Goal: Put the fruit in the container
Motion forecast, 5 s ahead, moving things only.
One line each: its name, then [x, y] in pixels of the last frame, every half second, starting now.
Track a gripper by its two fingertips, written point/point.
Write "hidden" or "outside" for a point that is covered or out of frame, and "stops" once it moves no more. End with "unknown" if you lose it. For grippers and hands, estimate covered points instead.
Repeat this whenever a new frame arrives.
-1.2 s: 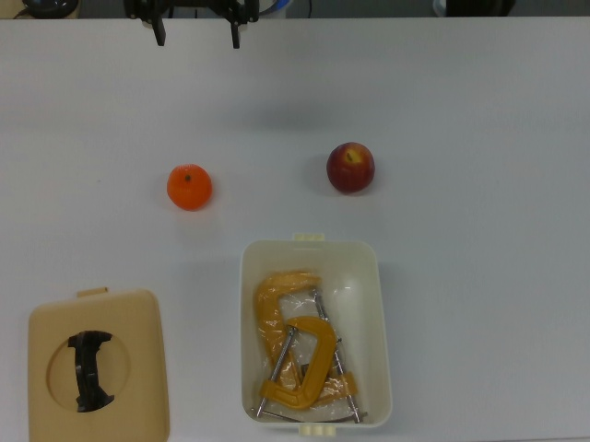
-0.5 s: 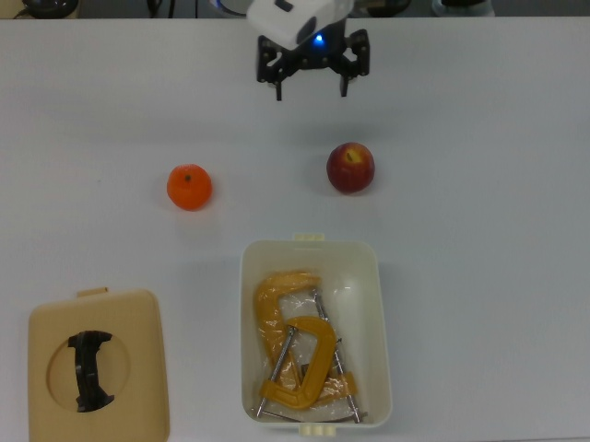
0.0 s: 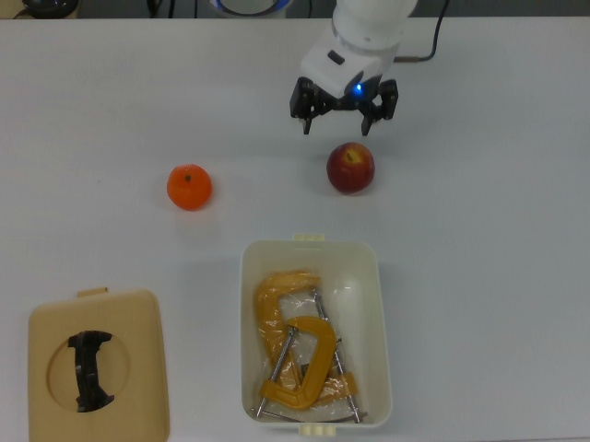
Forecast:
red apple: [350, 168] [350, 168] [351, 169] [349, 175] [328, 184] [307, 246] [278, 296] stops
gripper: [310, 129]/[364, 130] [329, 150]/[379, 153] [329, 155]/[377, 158] [337, 166]/[381, 171] [306, 169]/[360, 183] [291, 227]/[341, 252] [272, 227]/[330, 255] [212, 160]/[275, 171] [171, 161]/[228, 171] [155, 170]/[209, 179] [158, 186]/[209, 194]

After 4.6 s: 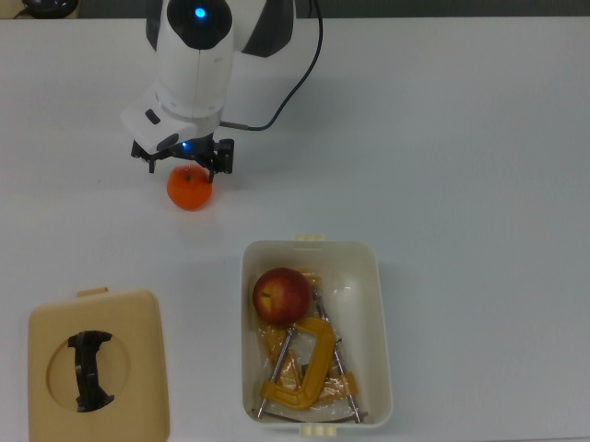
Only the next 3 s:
orange: [189, 187] [182, 189] [189, 178] [260, 208] [332, 303] [345, 372] [349, 378]
gripper: [156, 171]/[209, 181] [160, 190]/[205, 198] [159, 186]/[207, 199] [261, 206]/[310, 224] [270, 244]/[325, 272] [244, 188]/[306, 201] [160, 79]/[229, 82]

